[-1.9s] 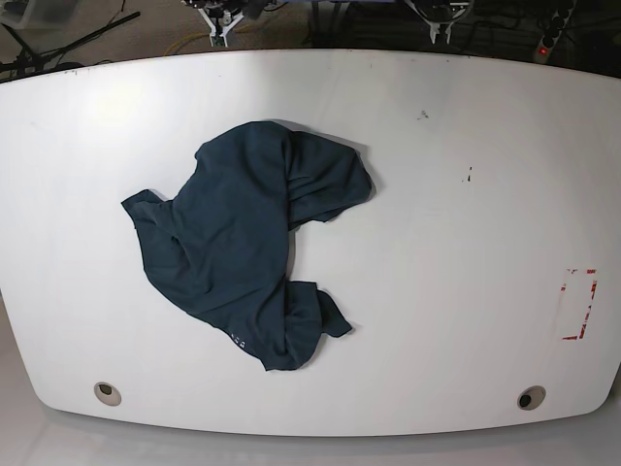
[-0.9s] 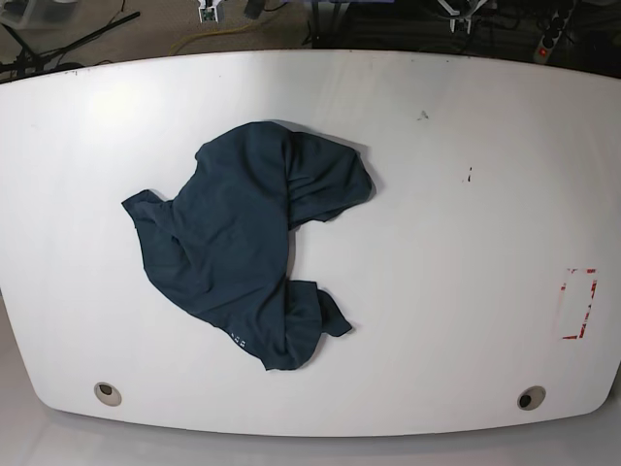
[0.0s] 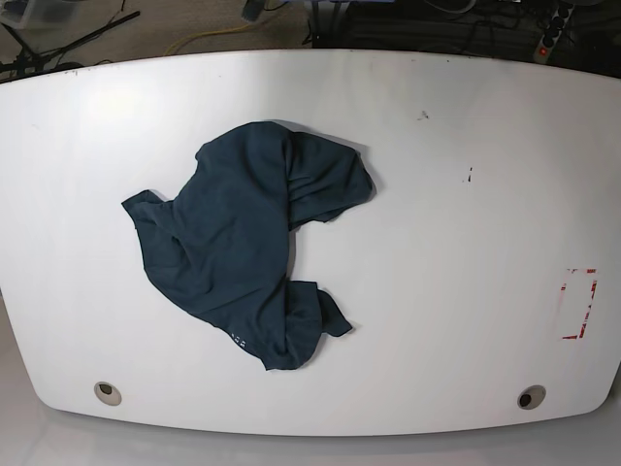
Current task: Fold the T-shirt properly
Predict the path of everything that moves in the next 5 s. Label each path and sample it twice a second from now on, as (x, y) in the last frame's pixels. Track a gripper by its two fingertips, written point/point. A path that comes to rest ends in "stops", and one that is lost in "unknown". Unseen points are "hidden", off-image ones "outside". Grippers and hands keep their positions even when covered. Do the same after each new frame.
dark blue T-shirt: (249, 236) (249, 236) (249, 236) (249, 236) (249, 236) (249, 236) (264, 233) (302, 217) (325, 205) (328, 203) (331, 203)
robot's left gripper: outside (532, 26)/(484, 21) (532, 106)/(473, 103) (464, 172)/(406, 155) (409, 212)/(355, 187) (387, 209)/(338, 185) (353, 199)/(351, 198) (429, 185)/(426, 184) (466, 165)/(463, 165) stops
robot's right gripper: outside (201, 14)/(184, 16) (192, 80)/(174, 82) (200, 102)/(169, 105) (195, 106)/(164, 108) (195, 107)/(164, 108) (189, 128)/(158, 129) (184, 200)/(144, 205) (209, 223)/(173, 229) (229, 231)/(198, 233) (253, 229)/(237, 232)

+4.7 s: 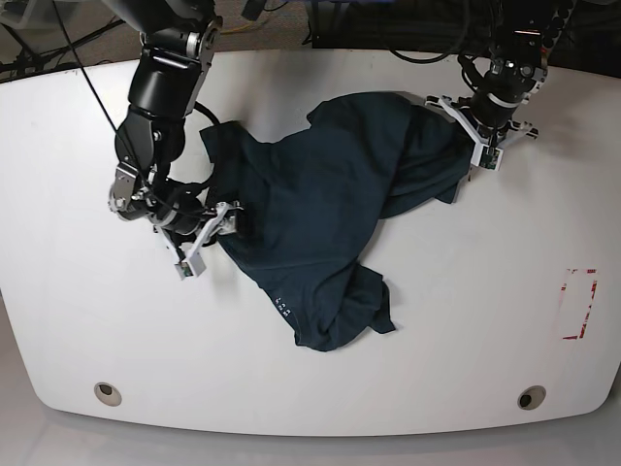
dark blue T-shirt: (329, 203) (332, 203) (304, 209) (309, 241) (313, 273) (318, 305) (334, 247) (339, 214) (338, 202) (344, 194) (346, 190)
robot's left gripper: (465, 163)/(462, 163) (465, 164)/(463, 164) (467, 182)/(464, 181) (493, 289)/(490, 289) (544, 399)/(540, 398) (531, 279)/(529, 278) (512, 175)/(510, 174) (520, 148)/(517, 147) (530, 144)/(507, 133) (593, 139)/(553, 120) (606, 198)/(564, 185)
robot's right gripper: (246, 230)/(214, 235) (240, 229)/(238, 229) (181, 266)/(180, 266) (132, 361)/(131, 362) (102, 451)/(100, 452) (118, 338)/(116, 339) (134, 205)/(133, 205) (141, 152)/(140, 152) (139, 137)/(138, 138) (142, 139)/(141, 139) (149, 137)/(147, 138)

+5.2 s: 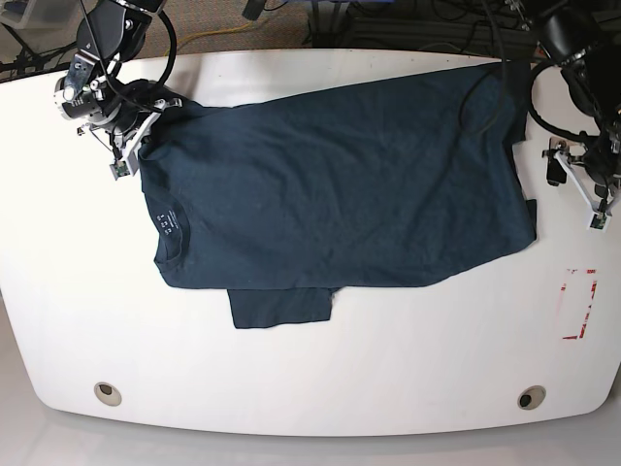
robot's left gripper: (594, 198)/(554, 188) (560, 218)/(523, 208) (541, 226)/(513, 219) (541, 230)/(539, 229) (596, 259)/(558, 232) (584, 252)/(545, 233) (585, 244)/(551, 247) (559, 241)/(529, 249) (538, 245)/(515, 252) (525, 239)/(522, 240) (525, 239)/(523, 240)
robot's right gripper: (151, 137)/(150, 137) (151, 137)/(149, 137) (151, 137)/(149, 137) (151, 137)/(149, 137) (156, 136)/(154, 136) (155, 145)/(145, 147) (165, 149)/(134, 155) (142, 157)/(112, 157) (118, 203)/(94, 199) (146, 277)/(127, 269) (186, 281)/(168, 273)

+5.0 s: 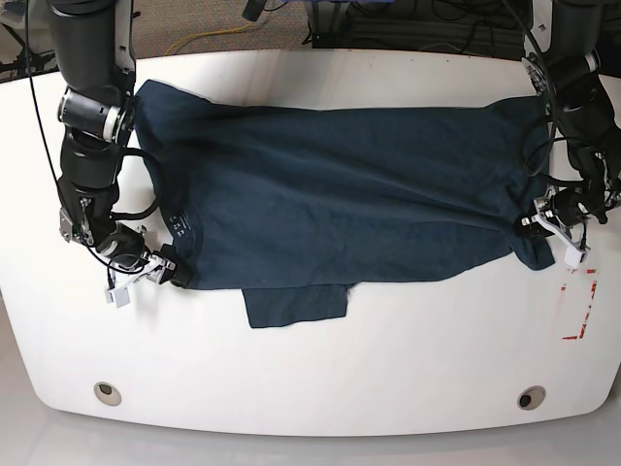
dark blue T-shirt: (350, 196) (351, 196) (340, 206) (322, 226) (307, 250) (298, 264) (297, 264) (297, 264) (301, 262) (312, 255) (328, 321)
robot's left gripper: (525, 239)/(523, 240) (527, 234)/(524, 234) (533, 244)/(530, 244) (540, 328)/(536, 326) (551, 309)/(512, 300) (491, 271)/(456, 272) (463, 282)/(432, 287) (430, 286)/(417, 290) (432, 282)/(432, 283) (484, 296)/(484, 296) (548, 351)/(548, 351)
robot's right gripper: (186, 281)/(168, 273) (212, 286)/(200, 281) (185, 290)/(183, 289) (140, 351)/(137, 351) (128, 357)/(126, 358) (136, 338)/(134, 338) (137, 339)/(134, 339) (140, 327)/(138, 327) (141, 325)/(139, 326) (137, 342)/(135, 342) (121, 400)/(118, 400)

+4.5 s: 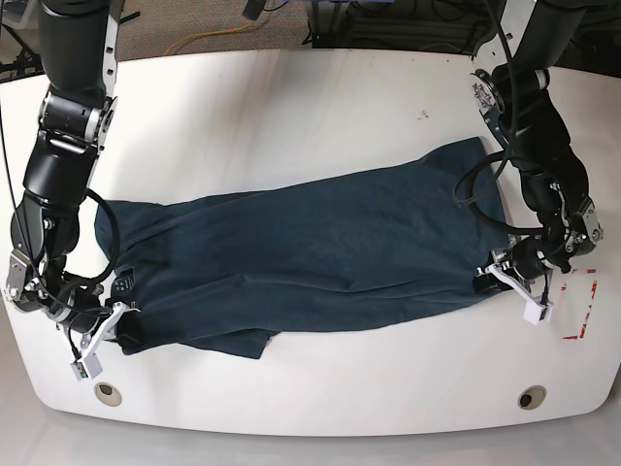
dark blue T-shirt: (312, 255) (328, 321) (346, 373) (376, 371) (318, 271) (322, 234) (324, 207) (324, 191) (324, 191) (324, 190) (327, 170)
robot's left gripper: (484, 296)/(484, 296) (548, 351)/(548, 351) outside (603, 426)/(603, 425) (560, 288)/(560, 288) (553, 209)/(553, 208) (569, 179)/(547, 166) (576, 178)/(543, 156) (549, 172)/(515, 152) (534, 141)/(506, 123) (536, 112)/(510, 92)
robot's right gripper: (137, 342)/(135, 342) (121, 400)/(118, 400) outside (77, 433)/(74, 433) (112, 285)/(109, 285) (134, 213)/(131, 214) (144, 147)/(124, 153) (141, 123)/(104, 135) (141, 123)/(102, 132) (146, 120)/(127, 121) (138, 98)/(124, 100)

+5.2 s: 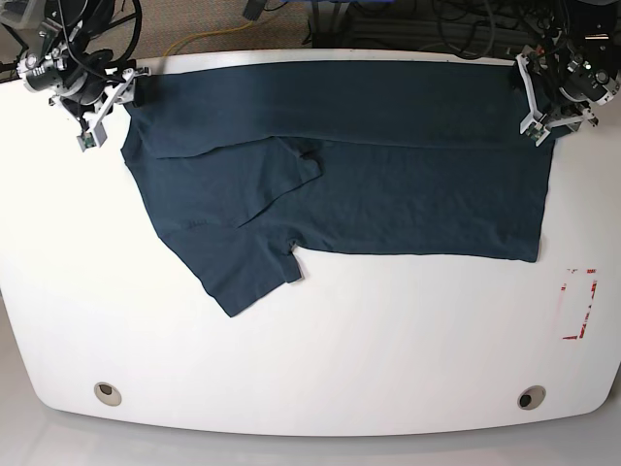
dark blue T-shirt: (328, 165) (328, 165) (328, 165) (329, 165) (330, 164) (330, 164) (330, 164) (330, 164) (332, 182) (333, 189) (334, 171)
robot's left gripper: (540, 111)/(513, 90) (564, 182)/(534, 162) (574, 244)/(544, 232) (574, 250)/(544, 240) (563, 254)/(535, 248) (558, 253)/(518, 256) (548, 259)/(510, 265) (529, 259)/(528, 259) (532, 291)/(532, 291) (534, 279)/(533, 279) (542, 220)/(541, 220)
robot's right gripper: (136, 103)/(113, 107) (138, 165)/(94, 172) (167, 234)/(135, 236) (194, 251)/(165, 252) (216, 251)/(203, 252) (209, 250)/(208, 250) (210, 250)/(209, 250) (207, 256)/(206, 256) (182, 287)/(181, 287) (151, 289)/(150, 289) (160, 218)/(159, 218)

